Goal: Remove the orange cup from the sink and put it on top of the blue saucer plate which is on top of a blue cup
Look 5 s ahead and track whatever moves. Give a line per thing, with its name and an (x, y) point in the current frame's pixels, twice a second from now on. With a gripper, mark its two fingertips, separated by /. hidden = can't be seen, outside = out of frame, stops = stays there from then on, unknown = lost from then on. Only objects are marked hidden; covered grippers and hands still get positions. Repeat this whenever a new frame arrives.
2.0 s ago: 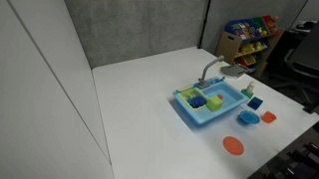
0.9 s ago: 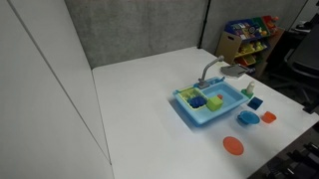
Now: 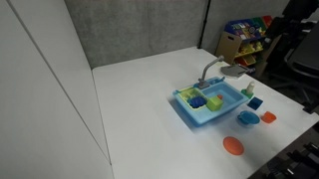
small orange cup: (219, 98) (219, 98) (219, 98) (219, 98) (219, 98) (219, 98) (219, 98) (219, 98) (221, 95) (237, 85) (263, 87)
gripper: (280, 51)/(266, 50) (260, 65)/(247, 65) (247, 78)/(234, 79) (238, 87)/(225, 88) (234, 90)/(222, 91) (233, 92)/(221, 92) (227, 95)/(215, 96) (223, 98)/(215, 99) (224, 94)/(219, 94) (240, 83)/(234, 84) (267, 84)/(261, 85)

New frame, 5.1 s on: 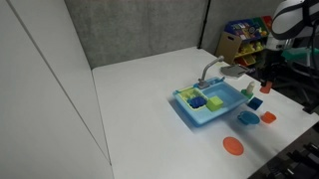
small orange cup: (266, 87) (272, 99) (269, 103) (268, 104) (260, 110) (255, 111) (253, 113) (251, 114) stops
gripper: (271, 86)/(265, 87) (277, 97)/(271, 99) (272, 101)/(267, 103) (271, 102)/(266, 104) (264, 108)/(259, 110) (258, 109)/(253, 111) (256, 111)/(251, 113) (255, 111)/(250, 114) (259, 105)/(247, 110) (273, 93)/(260, 97) (290, 72)/(275, 77)

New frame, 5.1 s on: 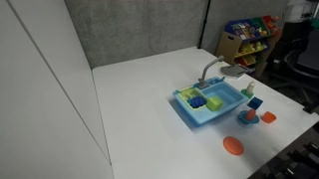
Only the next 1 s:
gripper: (294, 64)/(278, 69) (308, 34)/(291, 39) outside

